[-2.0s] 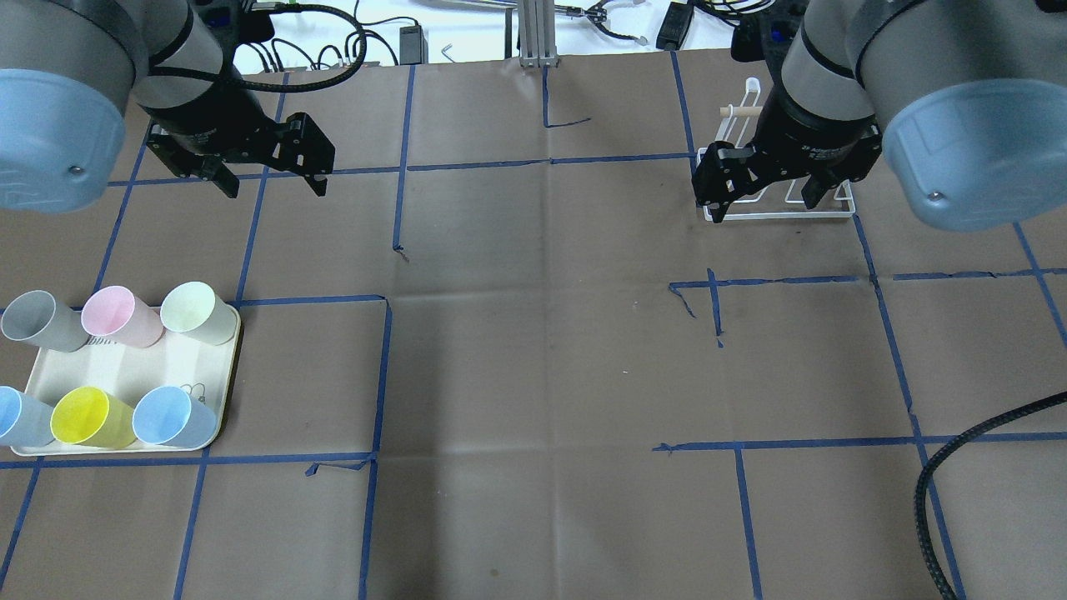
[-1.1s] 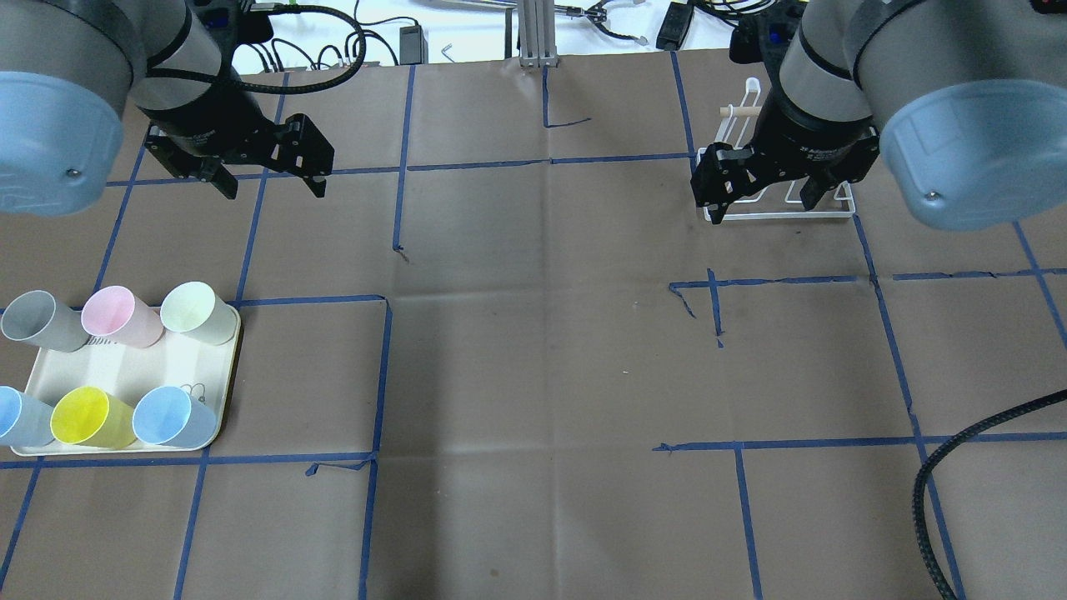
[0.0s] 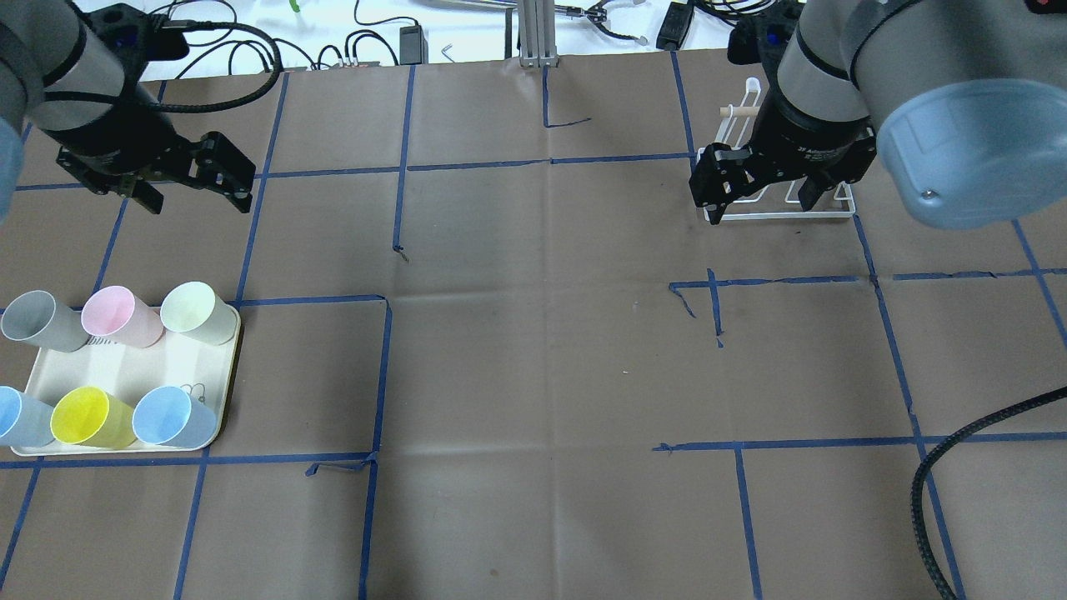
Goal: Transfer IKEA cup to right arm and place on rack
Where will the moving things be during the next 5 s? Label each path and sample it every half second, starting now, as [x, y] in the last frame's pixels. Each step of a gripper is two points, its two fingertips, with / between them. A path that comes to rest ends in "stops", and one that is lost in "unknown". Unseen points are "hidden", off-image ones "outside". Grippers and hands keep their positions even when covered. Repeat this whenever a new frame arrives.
white plastic cup: [198, 313] [198, 313] [198, 313] [198, 313] [198, 313] [198, 313] [198, 313] [195, 317] [174, 307] [135, 269] [92, 226]
robot's left gripper: [163, 209]/[244, 208] [98, 268]/[178, 266] [113, 267]/[186, 264] [155, 276]/[219, 273] [182, 299]/[241, 296] [188, 311]/[246, 308] [179, 312]/[239, 309] [185, 313]/[230, 311] [194, 307]/[196, 307] [142, 252]/[144, 252] [95, 209]/[97, 209]
robot's right gripper: [714, 217]/[798, 205] [714, 214]/[798, 202] [713, 216]/[797, 204] [713, 218]/[797, 206] [713, 218]/[796, 206] [712, 219]/[795, 207] [710, 220]/[793, 208] [683, 218]/[764, 216] [631, 199]/[703, 220] [589, 165]/[643, 212] [582, 175]/[629, 224]

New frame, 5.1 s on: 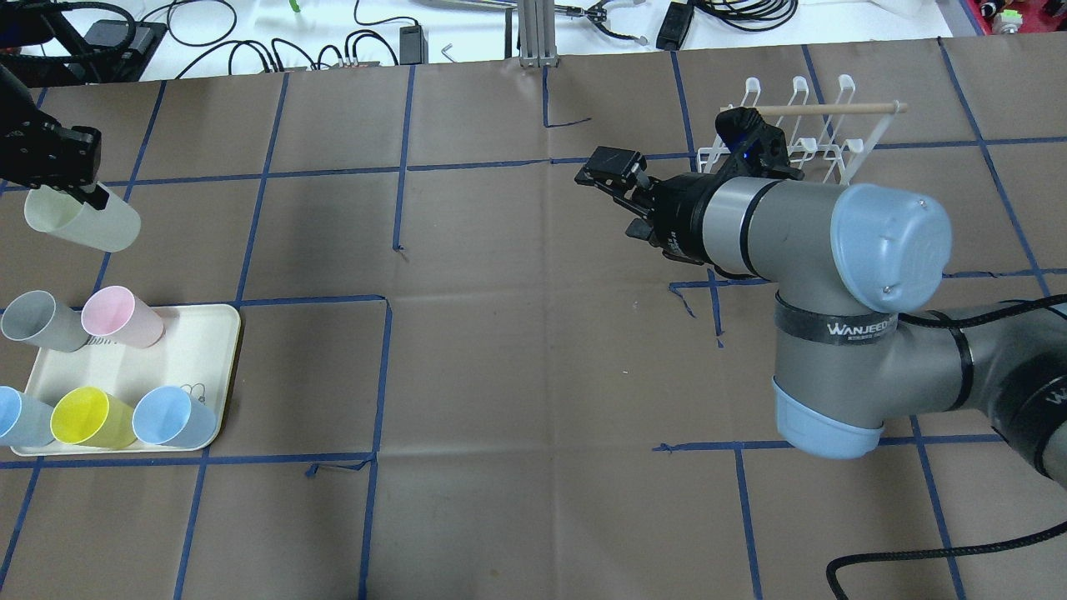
white plastic cup: [83, 217] [161, 154] [231, 86] [291, 61] [341, 91] [387, 118] [425, 137] [462, 155] [487, 166] [500, 172] [500, 172]
robot's left gripper: [101, 203]/[103, 202] [170, 131]/[171, 131] [236, 54]/[236, 54] [290, 63]/[290, 63] [340, 114]/[341, 115] [396, 142]/[397, 143] [425, 166]/[426, 167] [468, 184]/[469, 185] [496, 198]/[497, 199] stops
robot's right gripper: [582, 175]/[627, 225] [575, 167]/[616, 217] [574, 167]/[615, 217] [575, 158]/[613, 211] [577, 142]/[603, 201] [576, 140]/[592, 203] [580, 126]/[596, 190] [548, 137]/[568, 199] [516, 127]/[535, 192] [509, 125]/[528, 190] [499, 134]/[518, 198]

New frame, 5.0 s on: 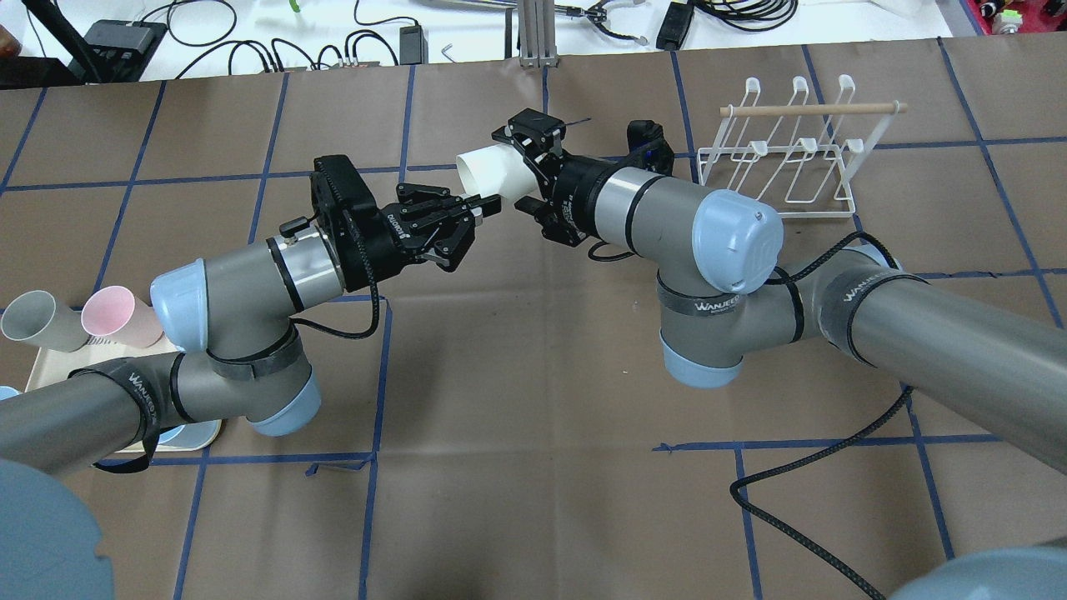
white plastic cup: [500, 172] [500, 172] [502, 177] [501, 177] [501, 175] [541, 129] [618, 78] [706, 52] [747, 41] [753, 59] [748, 90]
robot's left gripper: [499, 199]/[500, 200] [499, 199]/[500, 200] [500, 198]/[501, 200] [497, 190]/[499, 192] [480, 177]/[505, 202] [438, 158]/[481, 193] [379, 140]/[427, 160] [318, 95]/[373, 97] [283, 110]/[345, 105] [257, 159]/[330, 157] [222, 219]/[303, 219]
robot's right gripper: [499, 134]/[519, 198] [492, 135]/[512, 197] [490, 143]/[507, 194] [489, 145]/[504, 192] [490, 143]/[505, 190] [510, 108]/[526, 155] [610, 38]/[635, 75] [692, 10]/[736, 21] [738, 0]/outside [735, 23]/[781, 17] [735, 56]/[779, 51]

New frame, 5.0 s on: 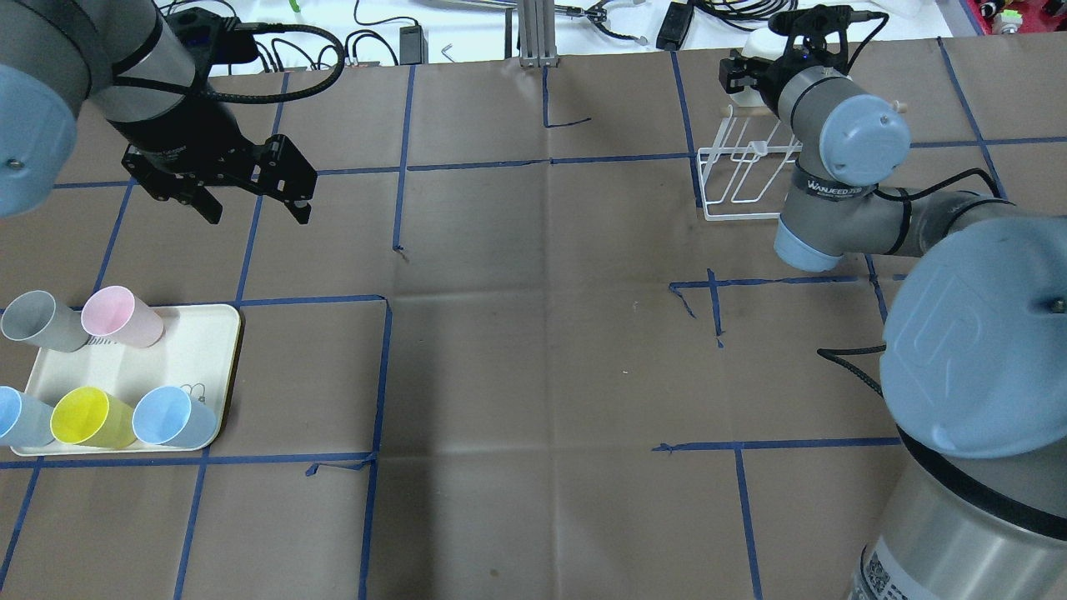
light blue plastic cup: [175, 417] [175, 417] [175, 417] [175, 417] [175, 417] [175, 417] [175, 417] [169, 421] [145, 402] [92, 342] [89, 251]
robot's left gripper: [223, 217]/[304, 217] [188, 240]/[271, 240] [91, 305]/[169, 302] [75, 361]/[149, 359] [122, 379]/[188, 376] [159, 407]/[220, 403] [157, 419]/[215, 417] [179, 423]/[194, 423] [171, 407]/[173, 407] [108, 336]/[109, 336] [94, 250]/[96, 250]
robot's right gripper: [735, 54]/[779, 49] [731, 61]/[790, 54] [728, 45]/[790, 38] [704, 12]/[767, 5] outside outside/[602, 11] outside/[577, 31] stops

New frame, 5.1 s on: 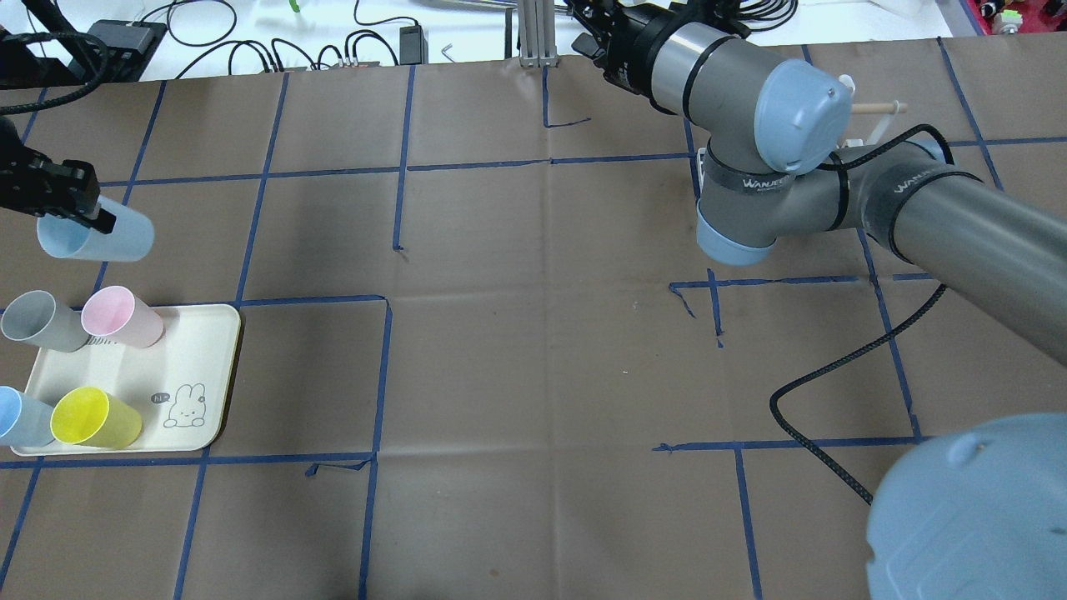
light blue plastic cup: [97, 232] [185, 91] [281, 67] [380, 68] [461, 99] [482, 105] [498, 108] stops
robot's left gripper: [108, 226]/[110, 226] [185, 87]/[186, 87] [286, 58]/[288, 58] [389, 97]/[391, 98] [469, 129]/[470, 130] [485, 135]/[487, 136] [503, 139]/[504, 140] stops
robot's right gripper: outside/[575, 38] outside/[583, 38] [564, 9]/[585, 77] [577, 42]/[592, 114] [585, 61]/[593, 135] [559, 82]/[570, 152] [540, 77]/[560, 144] [521, 75]/[543, 141] [501, 73]/[524, 138] stops

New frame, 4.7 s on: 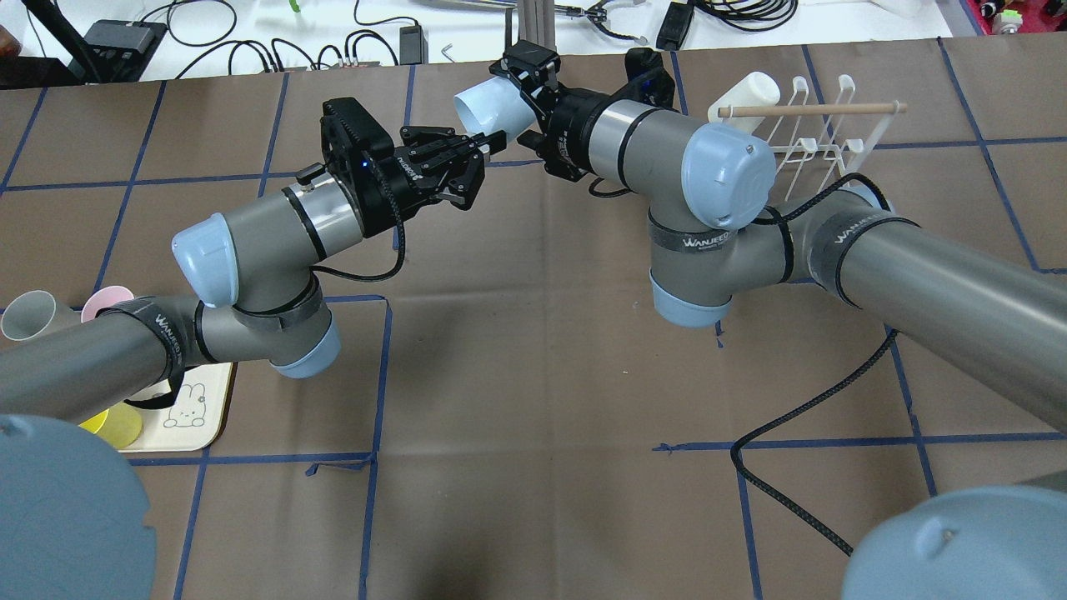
light blue plastic cup: [499, 108] [499, 107] [499, 106] [499, 106] [500, 105] [517, 92] [601, 33] [712, 8] [810, 9] [852, 22] [852, 42]
robot's left gripper: [503, 136]/[504, 137] [503, 135]/[504, 136] [500, 130]/[503, 133] [484, 117]/[509, 137] [460, 110]/[506, 147] [397, 118]/[445, 152] [351, 86]/[403, 104] [303, 61]/[362, 59] [266, 110]/[333, 105] [221, 181]/[300, 174] [209, 230]/[293, 223]
robot's right gripper: [497, 68]/[521, 133] [495, 70]/[517, 129] [494, 72]/[512, 119] [494, 71]/[512, 118] [494, 71]/[512, 118] [507, 58]/[524, 106] outside/[621, 38] outside outside outside [831, 26]/[875, 22]

